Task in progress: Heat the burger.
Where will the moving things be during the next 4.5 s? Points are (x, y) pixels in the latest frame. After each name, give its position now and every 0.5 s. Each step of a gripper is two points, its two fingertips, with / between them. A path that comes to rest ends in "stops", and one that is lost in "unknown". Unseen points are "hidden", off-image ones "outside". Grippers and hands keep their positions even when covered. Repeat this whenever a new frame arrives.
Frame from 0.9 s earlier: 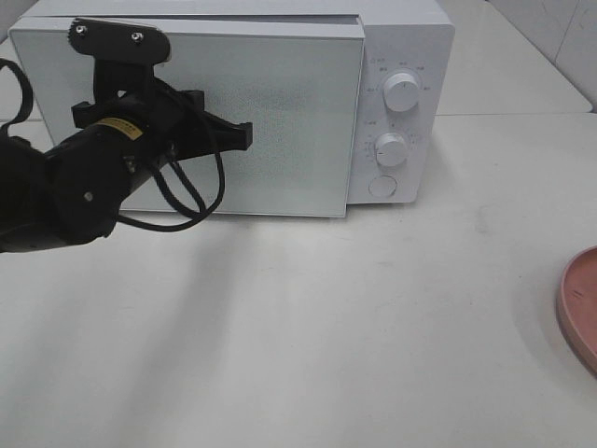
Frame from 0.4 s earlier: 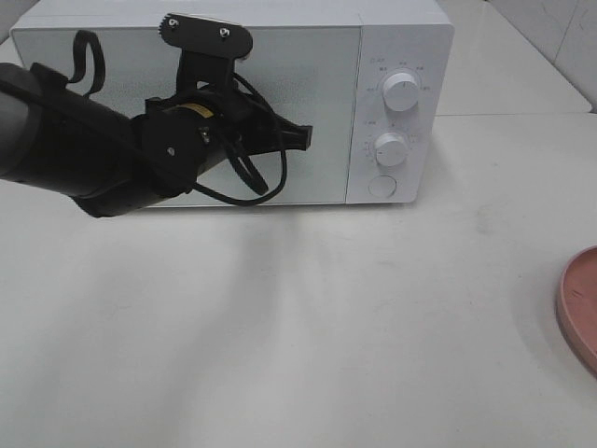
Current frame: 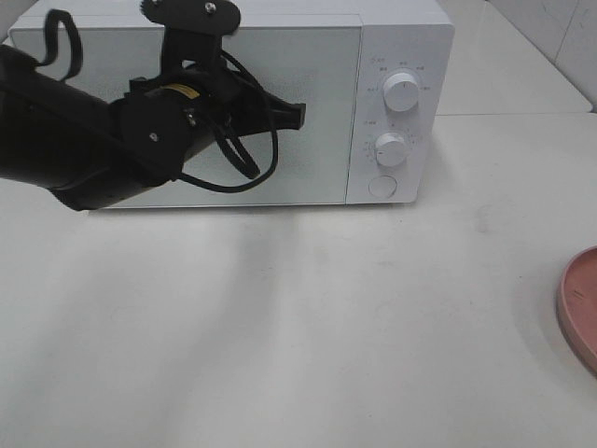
black robot gripper: (302, 118)/(298, 113) (316, 204)/(320, 193) (304, 294)/(312, 281) (159, 306)/(169, 293) outside outside outside outside outside outside

